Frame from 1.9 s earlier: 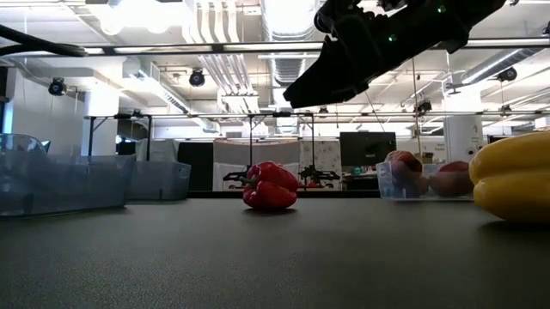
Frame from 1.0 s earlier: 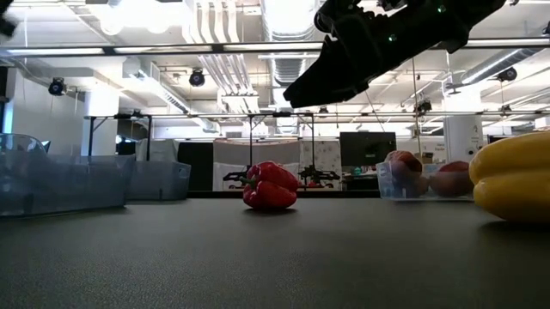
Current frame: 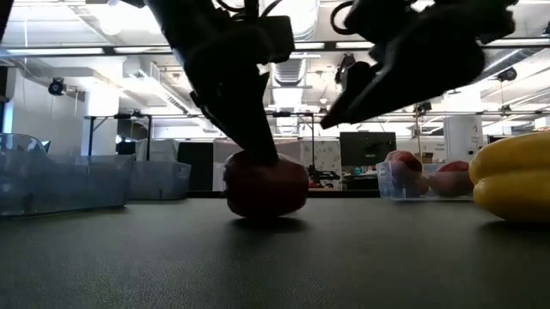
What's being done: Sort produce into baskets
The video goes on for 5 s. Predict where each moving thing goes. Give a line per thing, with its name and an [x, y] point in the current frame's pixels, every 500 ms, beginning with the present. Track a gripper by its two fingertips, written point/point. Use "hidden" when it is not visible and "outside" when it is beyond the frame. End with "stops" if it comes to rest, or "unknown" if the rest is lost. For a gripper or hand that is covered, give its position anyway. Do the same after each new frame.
dark red apple: [266, 184] [266, 184] [253, 184] [323, 164] [394, 143] [437, 145] [437, 161] [434, 165] stops
left gripper: [275, 167]/[268, 163] [276, 162]/[269, 160] [259, 135]/[253, 133] outside outside outside outside outside outside outside outside
right gripper: [323, 126]/[321, 125] [289, 163]/[280, 156] [249, 203]/[251, 188] [323, 179]/[318, 168] [397, 156]/[384, 149] [442, 152]/[424, 148] [434, 156]/[422, 151] [380, 113]/[400, 111] [374, 146]/[387, 146] stops

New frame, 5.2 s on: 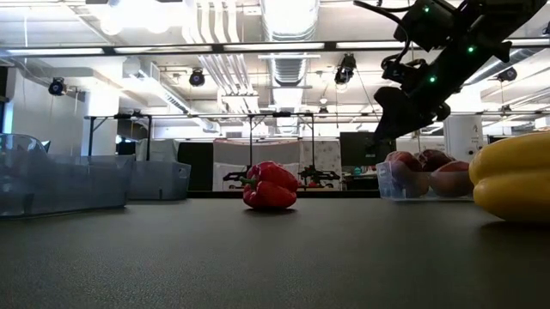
dark red apple: hidden hidden [258, 139] [269, 180] [269, 186] [268, 186] [261, 176] [270, 141] [354, 107] [392, 135] [394, 153]
left gripper: outside outside [278, 152]/[252, 147] [292, 168]/[277, 162] [262, 97]/[269, 100] [224, 11]/[216, 37] [203, 4]/[196, 28] [195, 4]/[190, 29] [191, 1]/[192, 27] stops
right gripper: [371, 145]/[383, 145] [363, 135]/[371, 136] [349, 130]/[343, 132] [328, 157]/[309, 155] [316, 168]/[287, 157] [323, 170]/[271, 155] [300, 189]/[256, 168] [290, 161]/[274, 141] [361, 119]/[345, 111] [402, 143]/[383, 137] [409, 155]/[390, 151]

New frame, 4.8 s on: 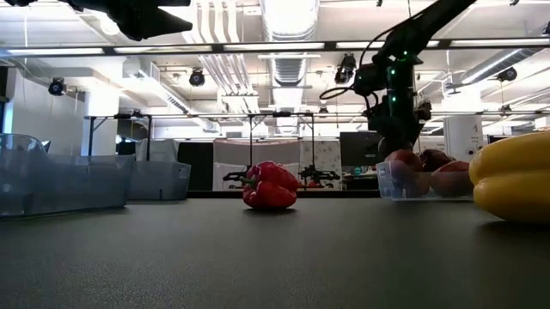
red bell pepper: [270, 185] [270, 185] [270, 185] [270, 185] [270, 185] [270, 185] [270, 185] [233, 148] [172, 111] [135, 141] [97, 171]
left gripper: [191, 2]/[192, 27] [191, 2]/[192, 27] [198, 9]/[198, 32] [216, 28]/[211, 45] [272, 88]/[256, 100] [296, 153]/[269, 154] [292, 185]/[264, 179] [249, 161]/[223, 151] [185, 119]/[162, 108] [150, 133]/[126, 121] [115, 148]/[91, 134]
right gripper: [407, 157]/[387, 152] [413, 152]/[395, 150] [402, 135]/[390, 131] [367, 103]/[365, 85] [362, 99]/[370, 76] [375, 121]/[383, 115] [378, 126]/[384, 124] [380, 127]/[386, 125] [382, 127]/[388, 125] [382, 125]/[388, 124] [381, 123]/[387, 122]

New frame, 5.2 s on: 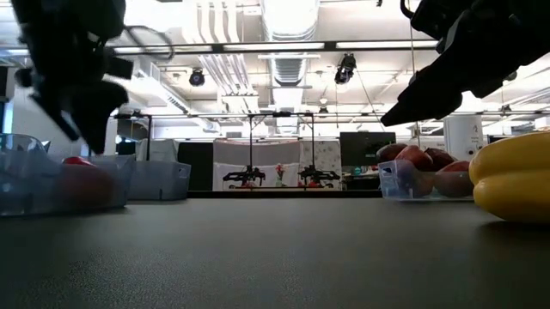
red bell pepper: hidden hidden hidden hidden hidden hidden [37, 109] [14, 172] [19, 173] [17, 178] [15, 181]
left gripper: [101, 154]/[77, 139] outside outside outside outside outside [49, 119]/[58, 102] [39, 172]/[41, 161] [148, 82]/[142, 77] [252, 44]/[242, 52] [316, 29]/[304, 42]
right gripper: [381, 122]/[387, 121] [369, 118]/[374, 118] [357, 114]/[362, 115] [345, 110]/[350, 112] [343, 110]/[348, 112] [342, 110]/[347, 112] [340, 110]/[345, 112] [340, 110]/[345, 112] [349, 113]/[354, 115] [468, 80]/[443, 68] [539, 60]/[496, 39]

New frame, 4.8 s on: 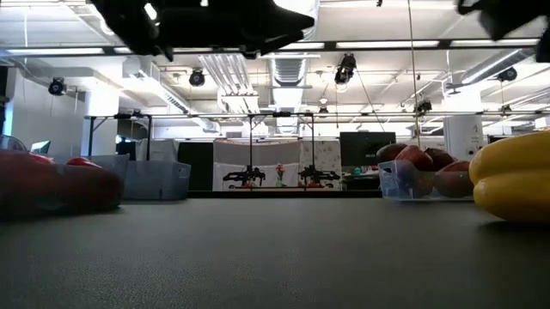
red bell pepper: hidden hidden hidden hidden hidden hidden hidden [206, 173] [191, 181] stops
left gripper: [315, 21]/[302, 36] [318, 41]/[305, 51] [319, 50]/[306, 58] [314, 42]/[305, 53] [309, 33]/[303, 48] [271, 22]/[262, 33] [212, 8]/[195, 12] [179, 0]/[157, 0] [185, 15]/[165, 0] [193, 55]/[176, 29] [203, 114]/[187, 100]
right gripper: [539, 60]/[496, 39] outside outside outside outside outside outside [197, 177]/[204, 166] [201, 168]/[214, 167] [237, 147]/[252, 154] [266, 136]/[274, 137]

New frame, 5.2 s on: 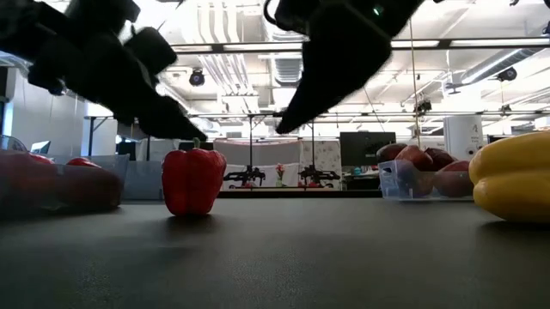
red bell pepper: [192, 181] [192, 181] [123, 142] [67, 132] [57, 168] [58, 179] stops
red bell pepper: hidden hidden hidden hidden hidden hidden hidden hidden [490, 167] [352, 134] [269, 115]
left gripper: [207, 138]/[191, 129] [211, 183]/[208, 167] [137, 149]/[135, 131] [88, 134]/[76, 123] [128, 105]/[117, 99] [222, 16]/[209, 16] [251, 21]/[236, 25] [240, 30]/[230, 30] [232, 37]/[223, 39] [221, 40]/[215, 51] [214, 42]/[211, 58]
right gripper: [278, 131]/[283, 130] [294, 154]/[300, 156] [295, 150]/[301, 152] [328, 142]/[325, 145] [407, 130]/[390, 127] [485, 125]/[456, 107] [534, 148]/[462, 129] [545, 171]/[497, 160] [497, 169]/[477, 162] [365, 136]/[353, 126] [285, 117]/[279, 105]

